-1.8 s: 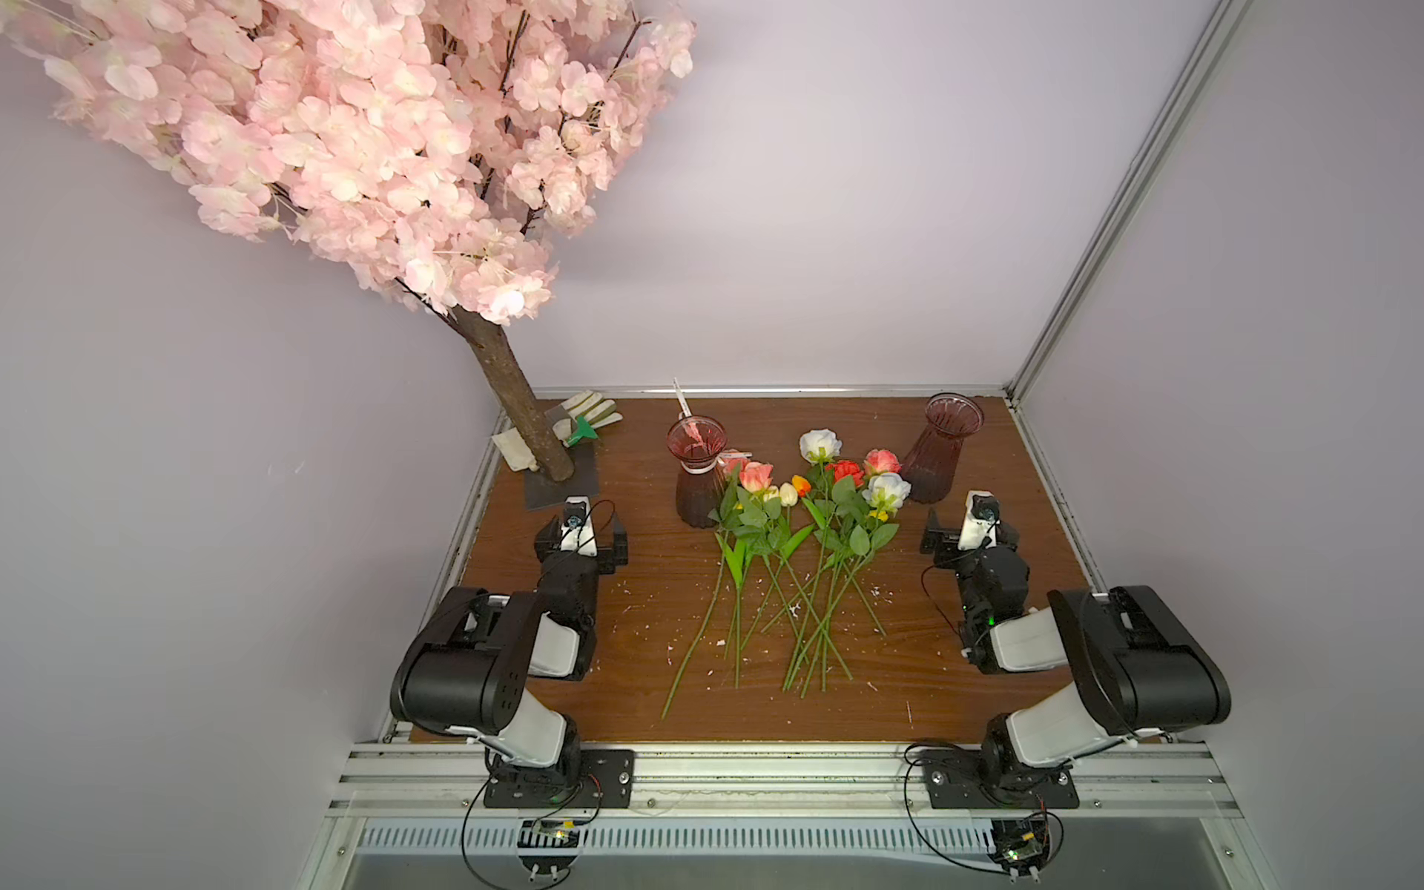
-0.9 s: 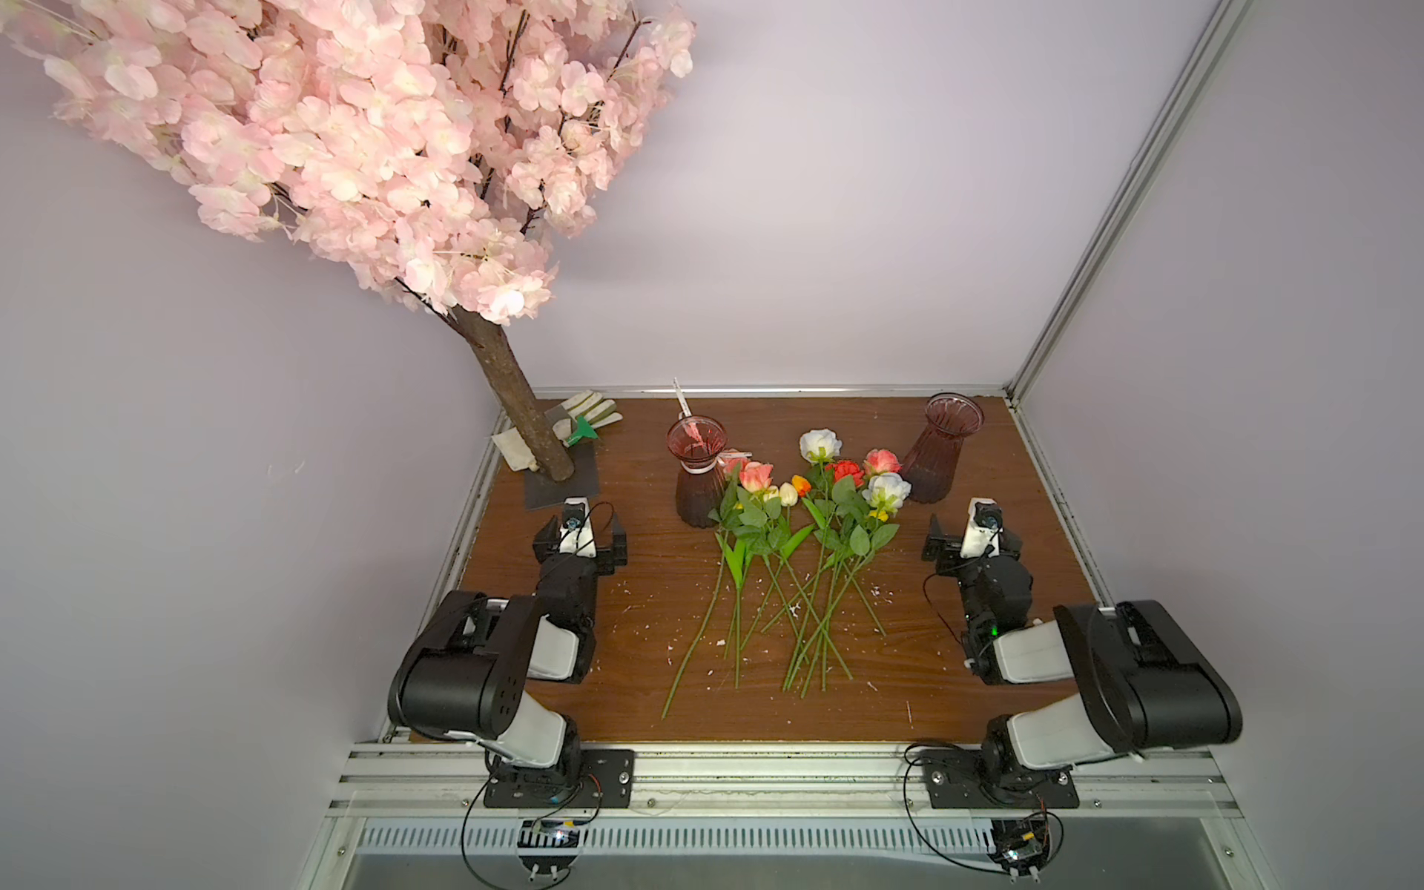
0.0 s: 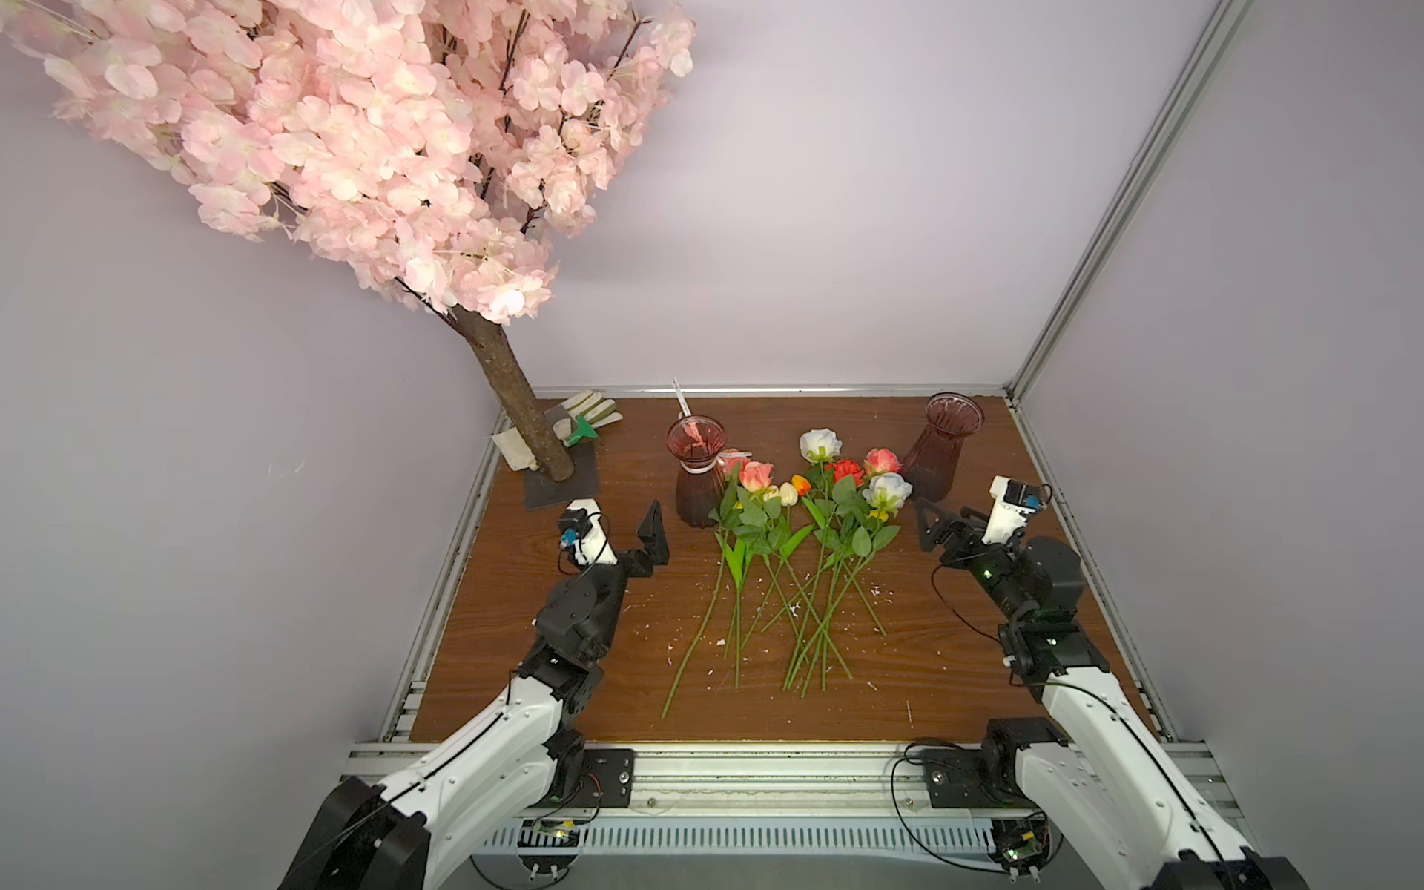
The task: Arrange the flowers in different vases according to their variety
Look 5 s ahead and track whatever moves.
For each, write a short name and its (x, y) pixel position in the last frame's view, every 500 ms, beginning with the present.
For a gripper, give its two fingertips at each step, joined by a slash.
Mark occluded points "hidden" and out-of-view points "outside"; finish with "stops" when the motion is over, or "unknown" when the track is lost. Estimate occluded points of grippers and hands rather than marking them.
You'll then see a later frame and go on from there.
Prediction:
white rose: (857, 556) (857, 556) (857, 558) (857, 558) (859, 525) (862, 492) (898, 437) (956, 368) (1014, 299) (1066, 254) (1012, 318)
robot's left gripper: (605, 506)/(658, 504) (652, 514)/(697, 520) (649, 522)/(689, 521) (651, 522)/(690, 521) (654, 523)/(693, 523) stops
robot's right gripper: (919, 501)/(960, 508) (879, 560)/(900, 565) (853, 582)/(868, 587) (858, 579)/(873, 586) (853, 579)/(859, 583) (855, 537)/(856, 538) (897, 435)/(898, 436) (975, 347)/(977, 347) (1003, 329)/(1005, 329) (1027, 309)/(1029, 309) (989, 361)/(991, 361)

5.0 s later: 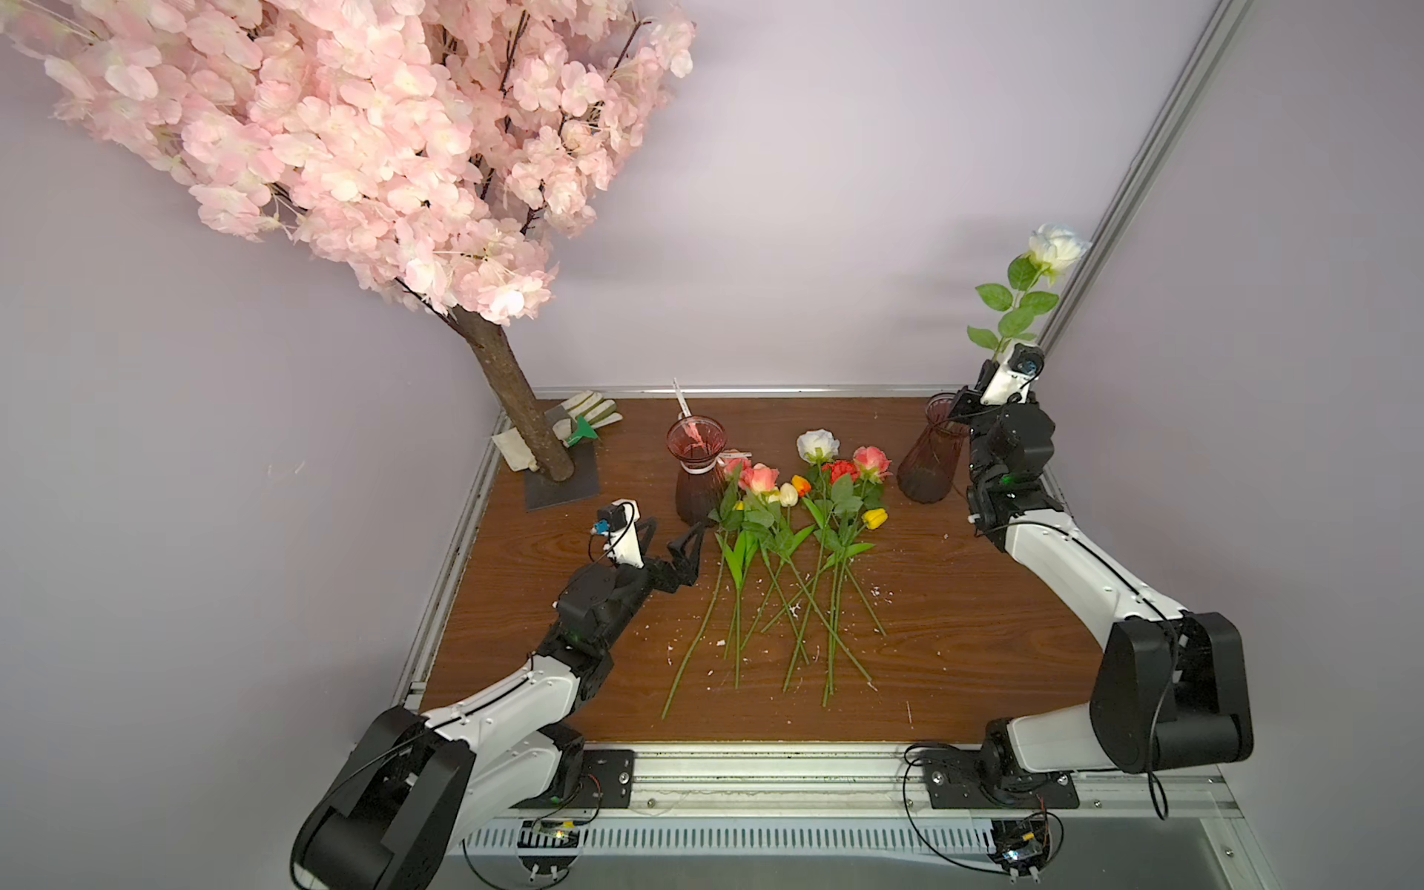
white rose: (1012, 318) (986, 405) (995, 434) stops
coral rose: (790, 550) (790, 550) (790, 550) (790, 550) (790, 550) (790, 550) (793, 542) (810, 487) (919, 378) (1001, 296) (1012, 255)
robot's right gripper: (989, 361)/(991, 361) (962, 390)/(983, 393) (916, 450)/(938, 452) (838, 529)/(856, 526) (801, 562)/(818, 557) (785, 573)/(799, 568) (794, 574)/(795, 573) (811, 517)/(812, 517) (902, 416)/(903, 416) (976, 345)/(978, 345) (990, 297)/(992, 297)

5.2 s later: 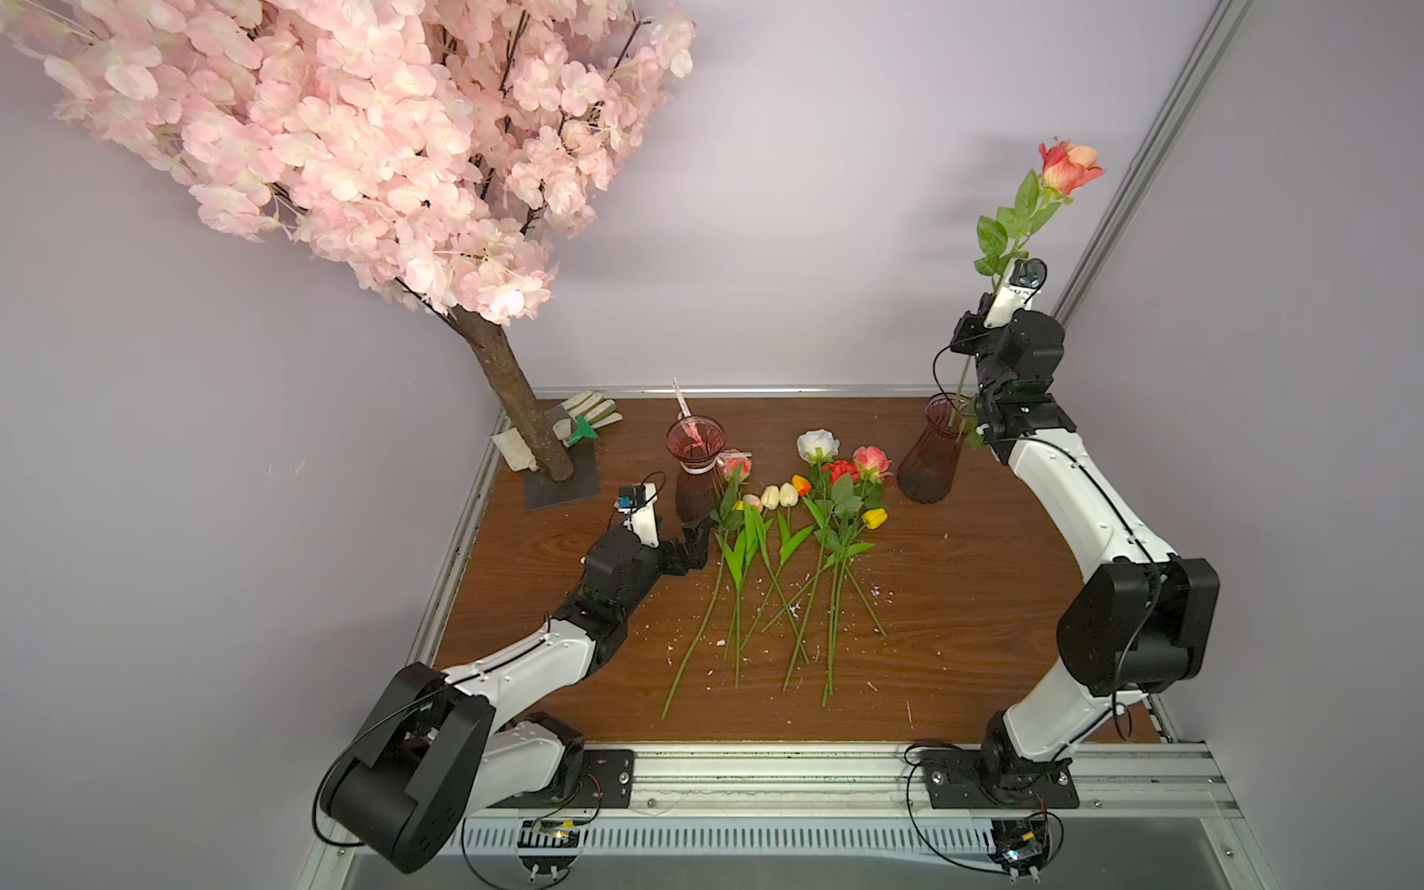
coral rose: (1017, 238) (995, 303) (948, 363) stops
salmon pink rose: (716, 561) (716, 561) (716, 561) (716, 561) (716, 561) (716, 561) (716, 561) (721, 538) (729, 500) (736, 463) (779, 448)
robot's left gripper: (664, 518)/(709, 518) (664, 518)/(709, 518) (664, 519)/(709, 519) (662, 521)/(707, 522) (678, 528)/(724, 533) (706, 538)/(744, 545) (714, 567)/(738, 572) (713, 574)/(723, 576) (717, 566)/(718, 566) (743, 522)/(744, 522) (787, 516)/(787, 517)
robot's right gripper: (988, 293)/(990, 293) (968, 337)/(977, 338) (981, 315)/(1016, 320) (886, 385)/(917, 381) (851, 523)/(878, 515) (863, 550)/(893, 545) (875, 542)/(924, 542) (883, 543)/(933, 544) (877, 547)/(926, 545) (841, 558)/(863, 543) (825, 524)/(835, 510)

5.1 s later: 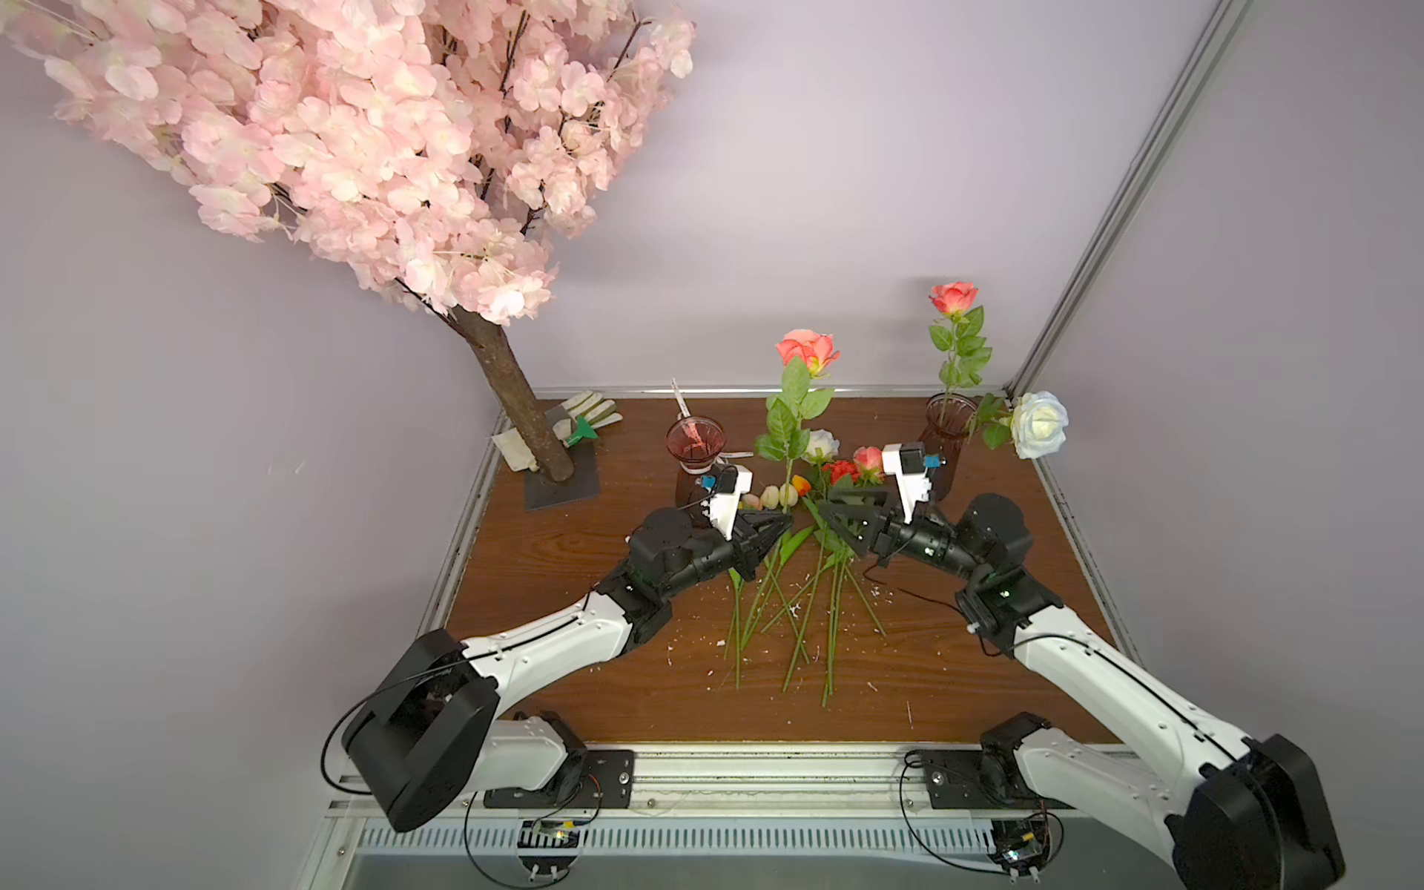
white rose: (1003, 429) (1003, 429) (1003, 429) (1003, 429) (1003, 429) (995, 431) (983, 433) (972, 436) (977, 434) (967, 432) (962, 432)
salmon pink rose: (788, 445) (805, 443) (808, 445) (876, 345) (1009, 197) (1003, 211) (959, 269) (914, 327) (900, 345) stops
robot's left gripper: (792, 520)/(792, 520) (802, 522)/(802, 522) (803, 524)/(803, 524) (729, 488)/(775, 509) (675, 505)/(728, 516) (674, 504)/(727, 516) (677, 506)/(730, 519) (684, 509)/(736, 522) (690, 510)/(742, 523) (695, 511)/(745, 522) (706, 541)/(745, 546)
robot's right gripper: (822, 507)/(830, 494) (800, 505)/(804, 496) (793, 499)/(793, 499) (830, 427)/(831, 426) (980, 262)/(982, 261) (985, 290)/(987, 290) (964, 356)/(969, 356) (958, 338)/(998, 340) (907, 414)/(937, 407) (867, 506)/(893, 491) (864, 565)/(890, 556)

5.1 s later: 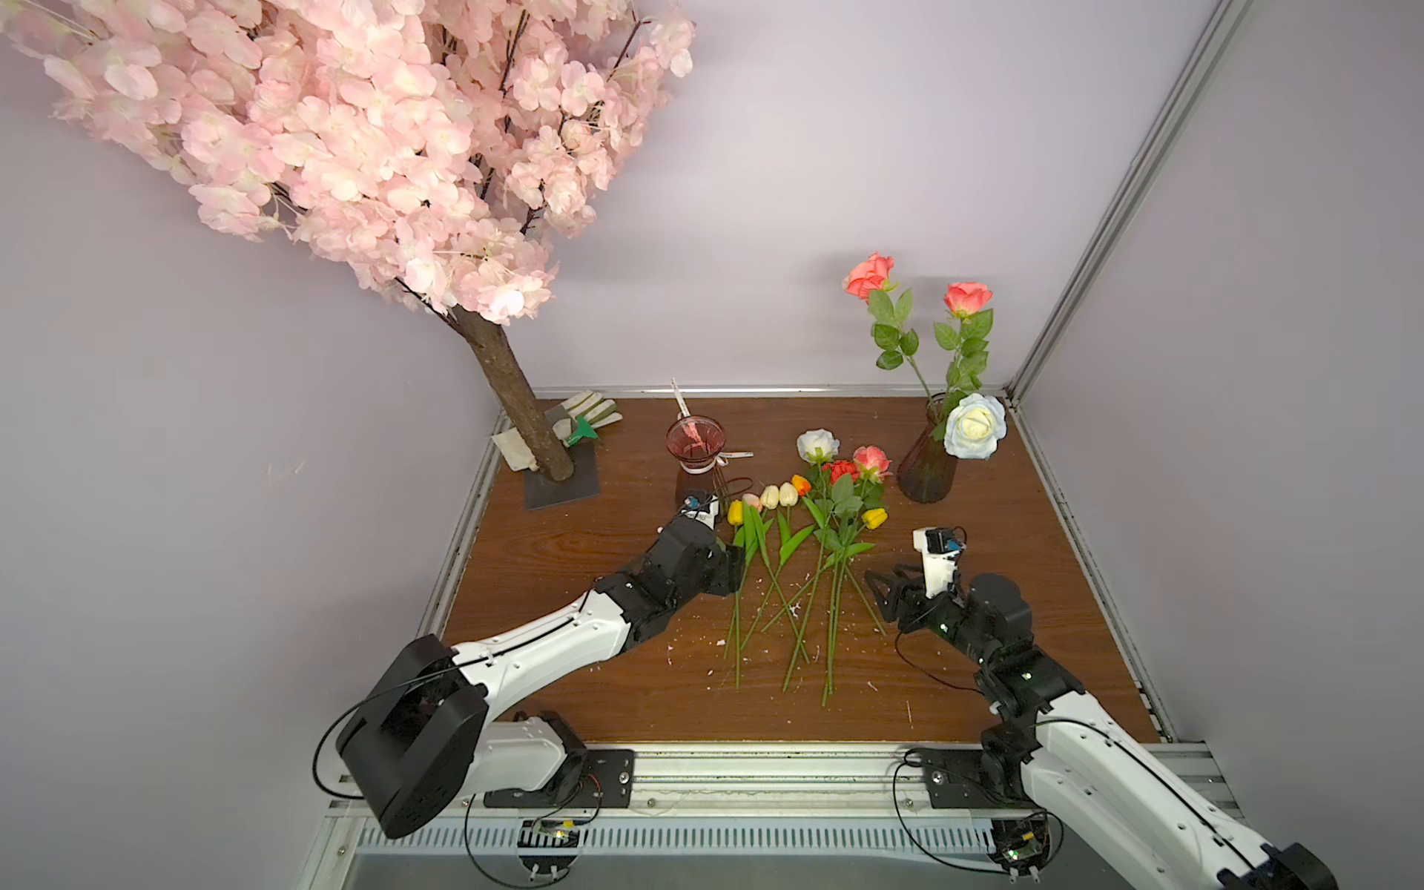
yellow tulip: (736, 578) (736, 578) (736, 578) (738, 578) (740, 571) (745, 531) (750, 492) (725, 408) (681, 294) (685, 368) (690, 443)
robot's left gripper: (710, 548)/(744, 552) (725, 590)/(742, 592) (735, 608)/(752, 611) (738, 619)/(752, 621) (743, 610)/(752, 612) (744, 601)/(744, 601) (747, 549)/(748, 550) (725, 443)/(726, 443) (687, 357)/(687, 357) (690, 388)/(690, 388) (679, 424)/(706, 427)

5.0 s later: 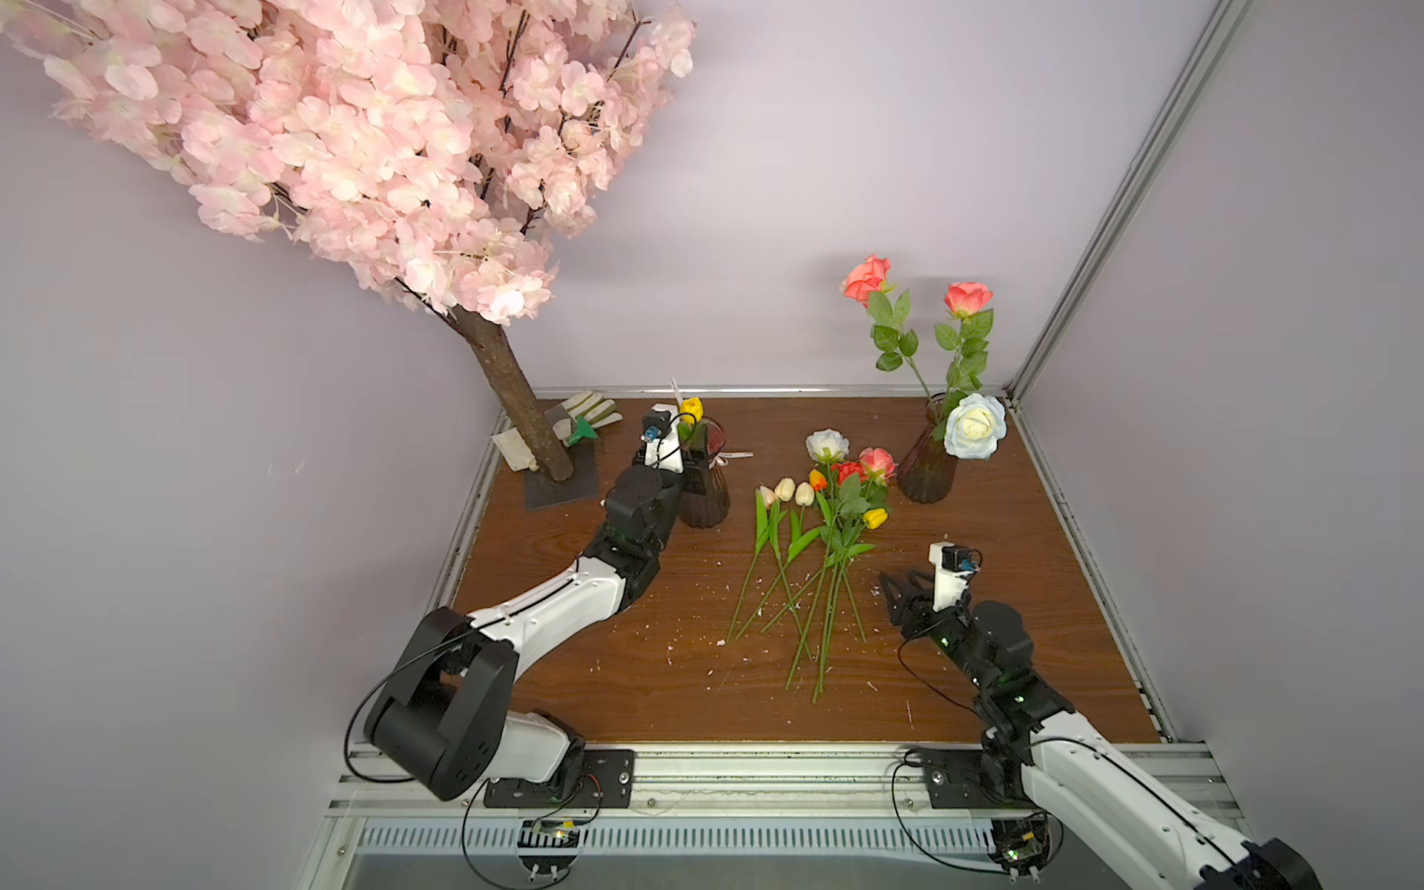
pale pink tulip: (772, 545) (772, 545) (772, 545) (772, 545) (772, 545) (774, 540) (775, 534) (776, 534) (770, 509) (748, 393) (721, 311)
robot's left gripper: (679, 424)/(706, 427) (674, 463)/(728, 469) (685, 543)/(737, 549) (726, 570)/(776, 579) (762, 567)/(791, 571) (782, 564)/(791, 565) (783, 557)/(784, 557) (783, 536)/(784, 537) (779, 540)/(779, 540) (736, 403)/(736, 403) (706, 342)/(708, 342)

